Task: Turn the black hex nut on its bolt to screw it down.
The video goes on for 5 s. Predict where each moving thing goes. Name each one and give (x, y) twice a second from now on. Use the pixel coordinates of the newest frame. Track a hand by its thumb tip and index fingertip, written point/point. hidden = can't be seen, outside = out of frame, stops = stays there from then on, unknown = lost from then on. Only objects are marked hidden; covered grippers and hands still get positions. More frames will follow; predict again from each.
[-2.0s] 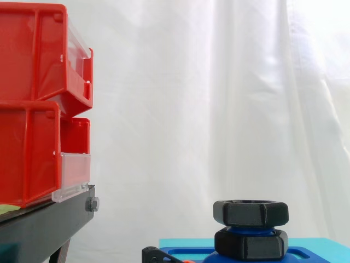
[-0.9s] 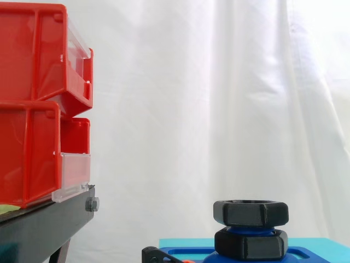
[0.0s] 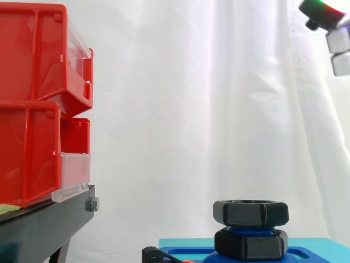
five-fingered robot hand: (349, 0)/(316, 9) (349, 0)/(250, 44) (349, 0)/(221, 22) (304, 27)/(178, 94) (284, 0)/(163, 85) (270, 3)/(156, 143) (260, 7)/(164, 188) (266, 13)/(178, 196) (263, 31)/(182, 196) (256, 57)/(178, 212) (247, 93)/(171, 242)

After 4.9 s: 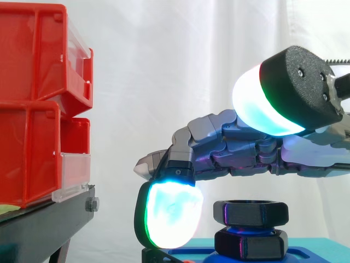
five-fingered robot hand: (246, 93)/(168, 241) (249, 93)/(183, 245) (249, 108)/(197, 251) (248, 106)/(196, 247) (246, 104)/(195, 243) (243, 105)/(193, 234) (243, 108)/(196, 228) (244, 107)/(197, 220) (245, 106)/(198, 212) (244, 55)/(183, 169) (250, 20)/(175, 153)

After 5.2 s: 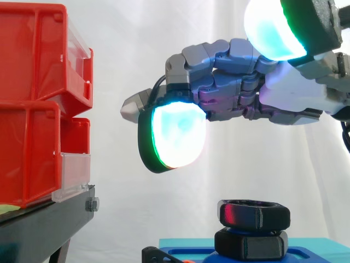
five-fingered robot hand: (255, 19)/(176, 161) (256, 48)/(185, 187) (258, 76)/(194, 214) (255, 91)/(197, 224) (251, 97)/(198, 225) (250, 101)/(200, 230) (252, 105)/(201, 232) (253, 107)/(199, 227) (254, 112)/(201, 223) (256, 112)/(203, 220) (263, 96)/(205, 215)

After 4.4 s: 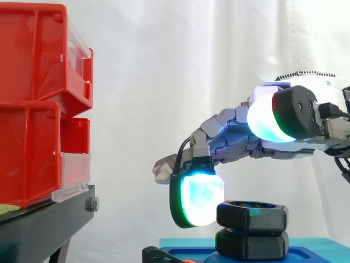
five-fingered robot hand: (255, 115)/(203, 221) (262, 99)/(205, 216) (269, 84)/(207, 212) (275, 74)/(209, 210) (275, 86)/(212, 218) (275, 98)/(214, 225) (273, 108)/(214, 231) (268, 113)/(207, 225) (263, 119)/(201, 220) (263, 117)/(202, 215) (263, 98)/(197, 199)

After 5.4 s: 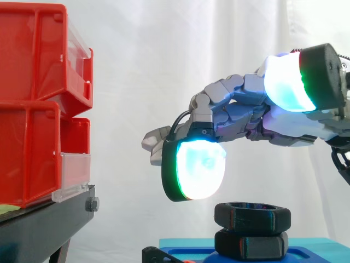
five-fingered robot hand: (272, 82)/(199, 193) (284, 90)/(207, 220) (284, 99)/(211, 226) (283, 107)/(215, 233) (279, 113)/(216, 234) (270, 117)/(204, 225) (269, 124)/(201, 222) (269, 126)/(202, 220) (266, 115)/(204, 207) (274, 96)/(207, 192) (278, 89)/(204, 193)

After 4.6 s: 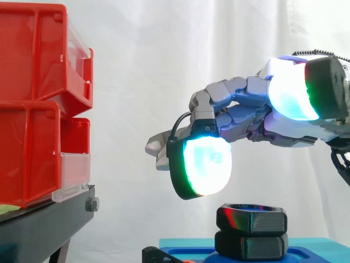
five-fingered robot hand: (276, 92)/(208, 189) (278, 89)/(203, 193) (280, 85)/(199, 198) (280, 87)/(196, 202) (277, 91)/(195, 204) (274, 94)/(193, 206) (271, 96)/(191, 208) (261, 101)/(188, 210) (251, 106)/(184, 212) (249, 114)/(186, 216) (254, 123)/(192, 222)

